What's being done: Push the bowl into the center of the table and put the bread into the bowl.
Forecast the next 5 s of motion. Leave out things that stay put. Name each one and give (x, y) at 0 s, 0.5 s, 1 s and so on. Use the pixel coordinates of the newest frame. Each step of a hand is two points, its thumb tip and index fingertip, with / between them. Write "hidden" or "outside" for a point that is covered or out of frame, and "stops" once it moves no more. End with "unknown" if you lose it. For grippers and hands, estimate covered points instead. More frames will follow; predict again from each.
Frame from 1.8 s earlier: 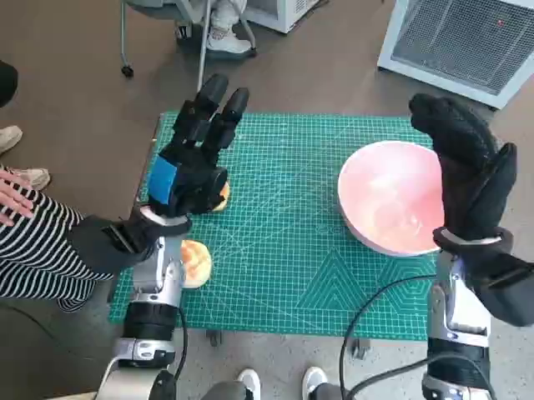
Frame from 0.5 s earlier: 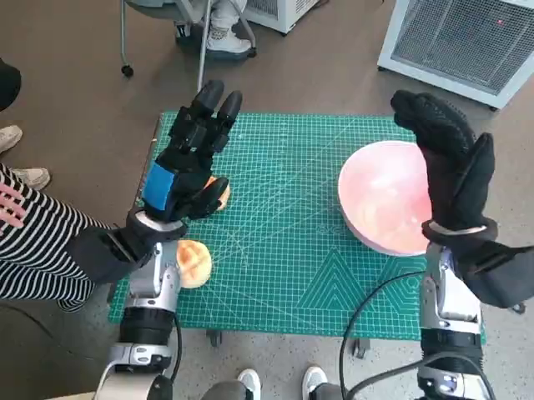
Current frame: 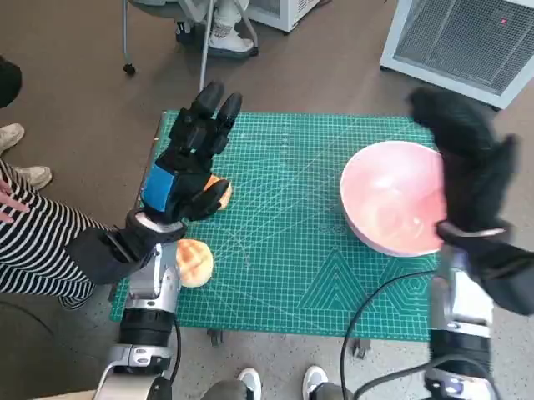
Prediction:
pink bowl: (402, 198) (402, 198) (402, 198) (402, 198) (399, 196) (385, 193) (365, 193) (341, 195) (324, 197) (315, 198) (311, 198)
left robot hand: (225, 182)/(237, 96) (222, 186)/(234, 100) (214, 186)/(227, 100) (207, 186)/(219, 101) (197, 188)/(209, 103) (183, 190)/(195, 107) (177, 195)/(191, 116) (177, 196)/(189, 117) (176, 197)/(187, 120) (178, 198)/(190, 121) (187, 198)/(201, 119)
right robot hand: (511, 137)/(413, 96) outside outside (532, 171)/(531, 162) (532, 158)/(501, 147) (512, 147)/(470, 137) (478, 138)/(438, 133) (449, 137)/(410, 132) (428, 138)/(389, 134) (420, 134)/(381, 130) (435, 119)/(392, 108)
human hand: (10, 190)/(28, 209) (10, 196)/(28, 208) (33, 172)/(51, 181) (55, 148)/(73, 155) (65, 140)/(82, 150) (71, 134)/(86, 147) (73, 134)/(83, 151) (71, 134)/(80, 150) (71, 133)/(79, 151) outside outside

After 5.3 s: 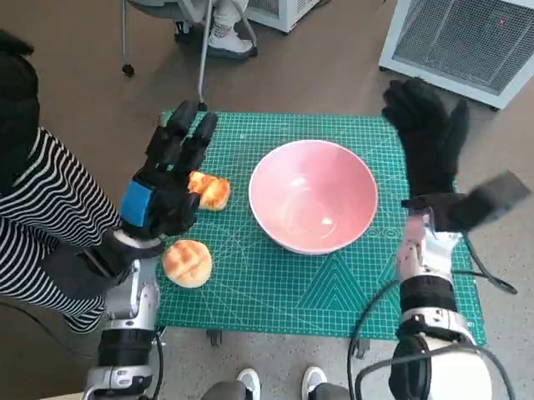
left robot hand: (196, 196)/(213, 116) (212, 183)/(235, 93) (224, 172)/(250, 76) (221, 167)/(244, 65) (196, 145)/(204, 46) (179, 147)/(197, 65) (173, 179)/(202, 111) (177, 193)/(202, 131) (179, 202)/(205, 143) (189, 205)/(215, 150) (195, 213)/(218, 163)
right robot hand: (463, 102)/(413, 80) (472, 119)/(390, 83) (474, 137)/(380, 98) (468, 139)/(373, 99) (466, 143)/(374, 103) (468, 144)/(375, 106) (468, 143)/(374, 106) (464, 143)/(371, 109) (465, 148)/(372, 113) (465, 150)/(373, 115) (465, 153)/(374, 118)
human hand: outside outside outside outside outside outside (39, 102)/(35, 120) (57, 111)/(56, 124) (60, 118)/(58, 134) stops

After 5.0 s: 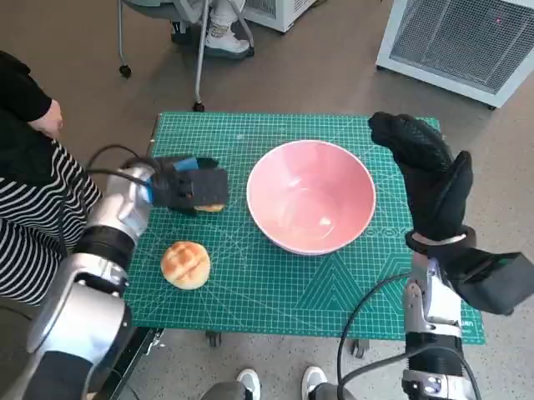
oblong bread roll: (197, 190) (197, 190) (197, 190) (197, 189) (195, 188) (209, 154) (234, 111) (269, 134) (305, 185) (313, 196) (309, 208)
left robot hand: (195, 213)/(218, 163) (193, 215)/(217, 171) (191, 213)/(217, 174) (190, 212)/(216, 175) (189, 210)/(215, 174) (201, 174)/(231, 136) (225, 131)/(261, 87) (256, 151)/(295, 110) (289, 197)/(331, 169) (292, 206)/(339, 180) (287, 211)/(342, 175)
right robot hand: (465, 153)/(374, 118) (466, 155)/(374, 121) (465, 156)/(373, 122) (465, 155)/(372, 123) (466, 156)/(373, 124) (467, 156)/(373, 124) (469, 156)/(375, 125) (477, 157)/(381, 126) (477, 160)/(381, 127) (484, 165)/(387, 131) (489, 166)/(390, 129)

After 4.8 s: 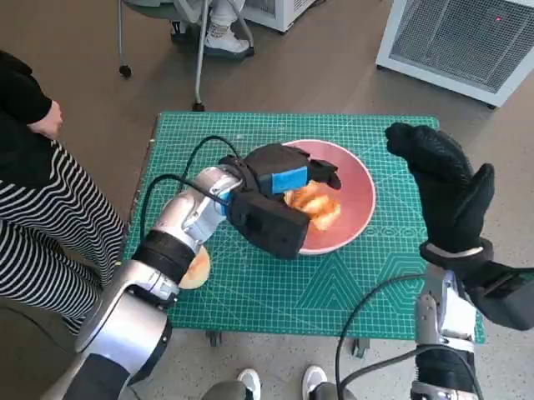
oblong bread roll: (312, 203) (305, 214) (311, 209) stops
left robot hand: (288, 212)/(339, 184) (285, 208)/(347, 161) (231, 204)/(285, 139) (182, 222)/(231, 149) (160, 250)/(209, 177) (152, 274)/(204, 204) (159, 288)/(209, 224) (169, 296)/(215, 239) (176, 286)/(220, 240) (180, 276)/(220, 239) (179, 274)/(216, 247)

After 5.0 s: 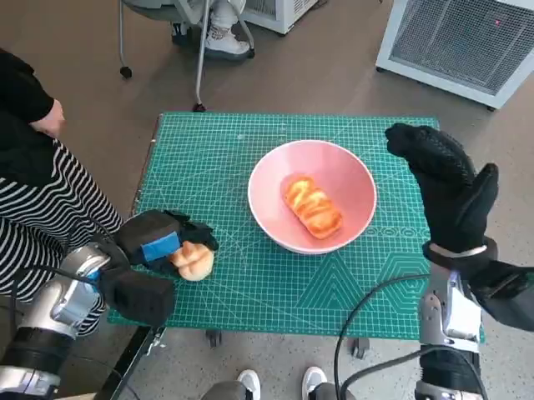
round bread bun: (190, 258) (189, 260) (194, 244) (229, 191) (284, 155) (308, 177) (296, 198) (292, 206) (292, 211) (291, 215) (291, 215)
left robot hand: (179, 274)/(216, 247) (178, 275)/(214, 249) (181, 258)/(220, 232) (212, 208)/(258, 176) (268, 175)/(317, 140) (292, 192)/(342, 164) (285, 210)/(329, 173) (279, 196)/(310, 139) (276, 174)/(291, 95) (273, 152)/(272, 52) (260, 152)/(272, 59)
right robot hand: (492, 165)/(390, 131) (489, 166)/(390, 132) (490, 166)/(390, 132) (489, 165)/(390, 131) (490, 164)/(391, 130) (497, 167)/(396, 131) (500, 170)/(400, 132) (503, 163)/(401, 124) (507, 155)/(402, 115) (511, 147)/(403, 106) (511, 137)/(407, 96)

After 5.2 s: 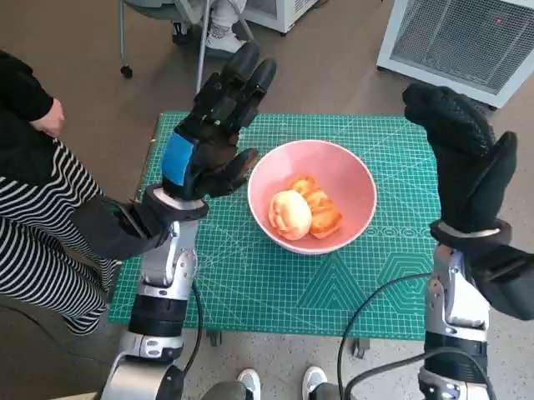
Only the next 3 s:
left robot hand: (255, 152)/(272, 62) (254, 157)/(271, 58) (257, 162)/(275, 67) (259, 161)/(279, 65) (259, 157)/(279, 64) (259, 161)/(284, 70) (256, 162)/(281, 74)
right robot hand: (511, 133)/(408, 92) (511, 127)/(410, 88) (511, 123)/(411, 87) (511, 120)/(411, 85) (510, 118)/(411, 84) (507, 117)/(408, 84) (497, 117)/(403, 85)
human hand: (63, 118)/(58, 134) (63, 118)/(58, 134) (63, 118)/(58, 134) (63, 118)/(58, 134) (61, 125)/(56, 143) (45, 145)/(37, 161) (23, 168)/(14, 186)

